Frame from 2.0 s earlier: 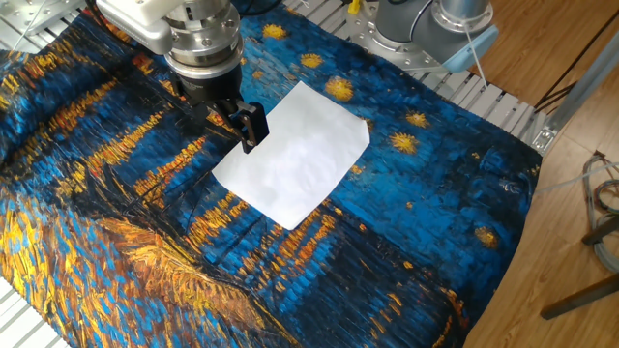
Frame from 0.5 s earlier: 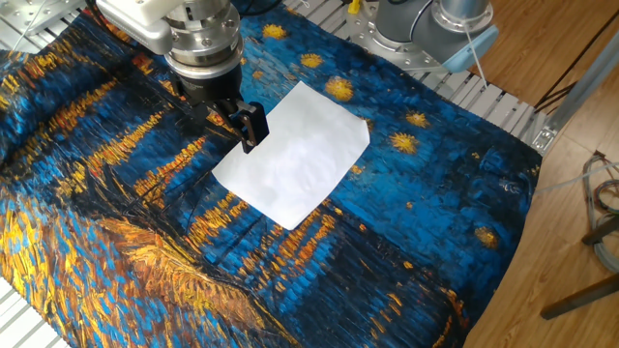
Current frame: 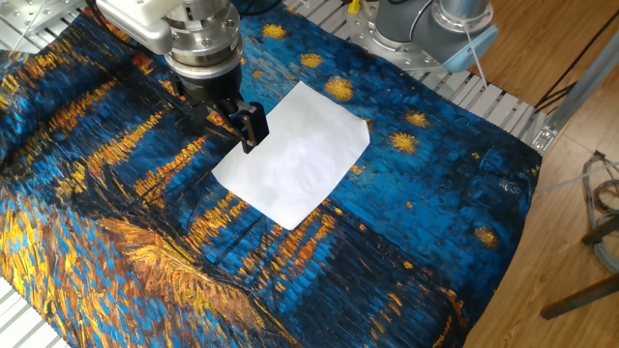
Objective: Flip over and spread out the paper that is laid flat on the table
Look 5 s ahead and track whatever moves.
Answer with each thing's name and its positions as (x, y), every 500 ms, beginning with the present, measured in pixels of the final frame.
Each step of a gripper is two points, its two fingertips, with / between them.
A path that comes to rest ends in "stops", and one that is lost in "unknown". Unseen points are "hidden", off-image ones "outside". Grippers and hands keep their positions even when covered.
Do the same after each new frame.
gripper: (250, 144)/(207, 116) (250, 144)/(207, 116) (229, 135)/(229, 135) (224, 141)/(223, 141) (224, 143)/(224, 143) (226, 145)/(225, 144) (231, 142)/(230, 142) (238, 141)/(238, 141) (253, 142)/(253, 142) (270, 137)/(270, 137) (283, 139)/(282, 138)

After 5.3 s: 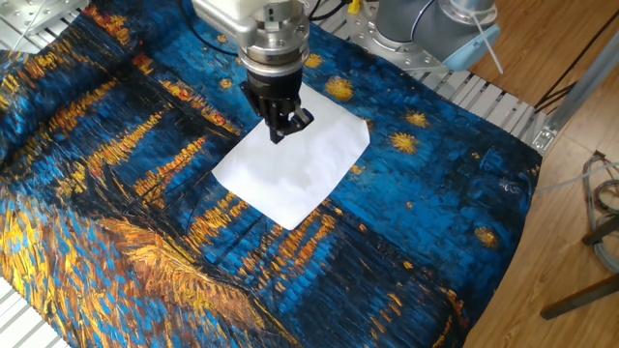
gripper: (280, 138)/(280, 138) (282, 133)/(282, 132) (286, 134)/(285, 133) (301, 124)/(300, 124) (319, 126)/(319, 125) (346, 129)/(346, 129) (353, 126)/(352, 126) (364, 112)/(364, 111) (362, 119)/(362, 119) (360, 137)/(359, 137) (360, 140)/(359, 140)

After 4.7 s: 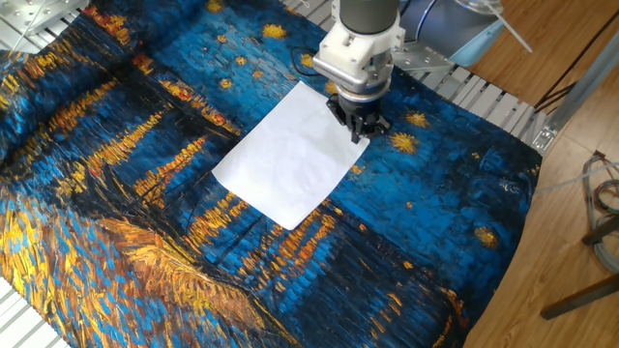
gripper: (359, 138)/(359, 138) (359, 140)/(359, 140) (358, 143)/(358, 143) (357, 143)/(357, 143) (356, 144)/(356, 143) (356, 144)/(355, 144) (355, 144)/(354, 144) (356, 145)/(355, 145) (363, 140)/(363, 140) (369, 134)/(369, 134) (376, 126)/(364, 122)

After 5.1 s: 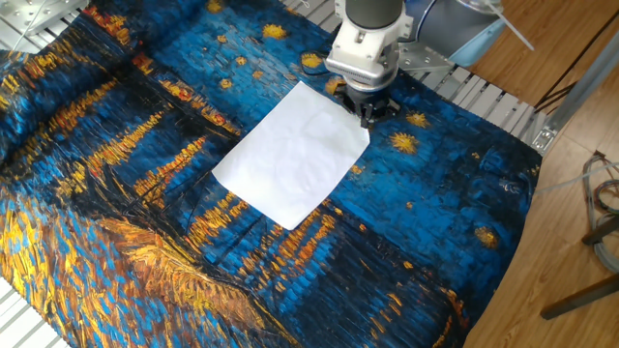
white paper sheet: (292, 156) (292, 156) (292, 156) (292, 156) (292, 156) (292, 155) (291, 154) (294, 150) (299, 141) (301, 137) (305, 131)
gripper: (376, 126)/(360, 120) (376, 124)/(352, 118) (376, 123)/(351, 119) (376, 126)/(353, 122) (376, 128)/(358, 125) (372, 127)/(364, 126) (368, 125)/(367, 125) (370, 119)/(369, 119) (373, 104)/(372, 104) (372, 83)/(372, 83) (369, 66)/(369, 65)

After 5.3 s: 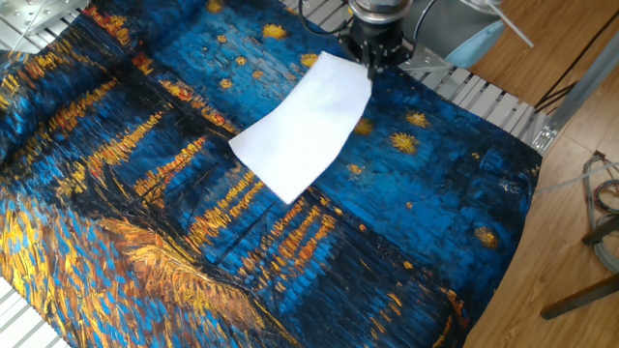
white paper sheet: (307, 128) (304, 129) (301, 130) (303, 121) (303, 114) (296, 121) (288, 128) (295, 119) (320, 101) (343, 90) (373, 112)
gripper: (373, 73)/(373, 73) (371, 94)/(371, 94) (370, 80)/(370, 80) (364, 38)/(363, 38) (344, 8)/(344, 8) (341, 29)/(340, 29) (333, 46)/(332, 46) (341, 4)/(340, 4) outside outside outside

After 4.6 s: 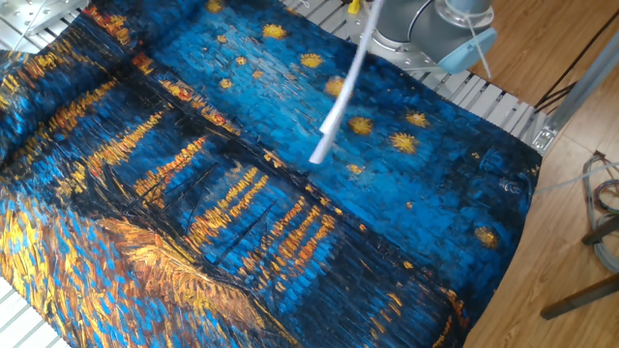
white paper sheet: (347, 87) (379, 118) (353, 137) (344, 140) (334, 137) (324, 135) (317, 137) (315, 135) (313, 133) (305, 131) (298, 134)
gripper: outside outside (374, 5)/(373, 6) (317, 26)/(316, 26) (294, 28)/(293, 28) (274, 25)/(273, 25) (264, 32)/(263, 32) (261, 34)/(260, 34) (261, 35)/(261, 35) (263, 42)/(263, 42) (259, 50)/(259, 50)

